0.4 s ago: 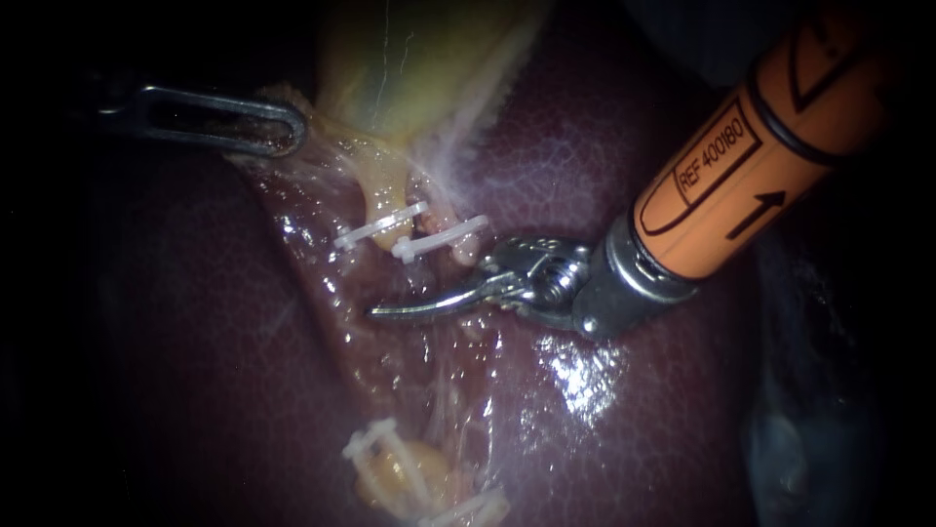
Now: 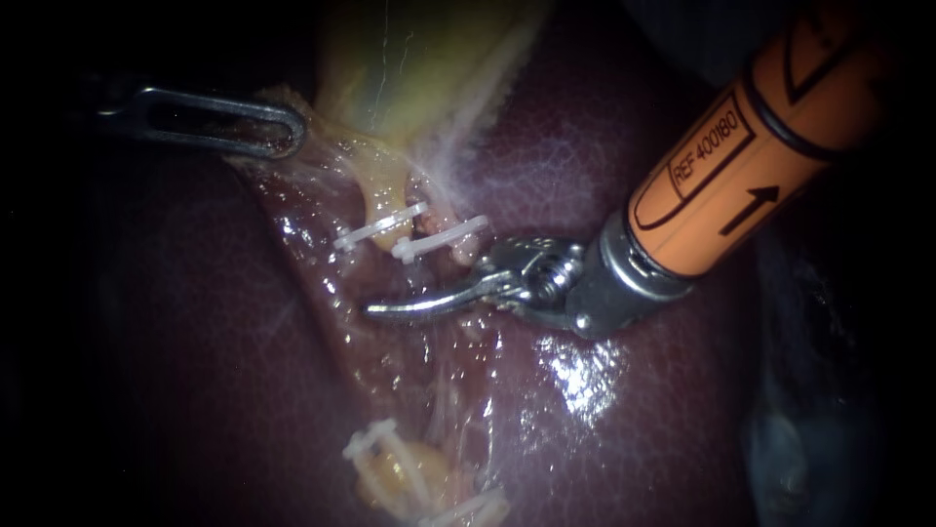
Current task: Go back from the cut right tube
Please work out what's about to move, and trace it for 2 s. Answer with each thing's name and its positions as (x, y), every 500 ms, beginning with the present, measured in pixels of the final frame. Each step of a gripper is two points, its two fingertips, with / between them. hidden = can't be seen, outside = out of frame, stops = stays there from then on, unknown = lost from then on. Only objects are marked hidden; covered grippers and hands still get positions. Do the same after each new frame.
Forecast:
gallbladder with clipped tubes: (405, 110) (405, 110) (405, 110) (411, 113) (433, 120)
left gripper: (304, 129)/(300, 138) (303, 130)/(298, 139) (303, 130)/(298, 139) (313, 136)/(307, 146) (377, 171)/(370, 181)
right gripper: (364, 309)/(366, 312) (367, 309)/(401, 367) (496, 285)/(506, 378) (550, 262)/(547, 354) (569, 258)/(570, 348)

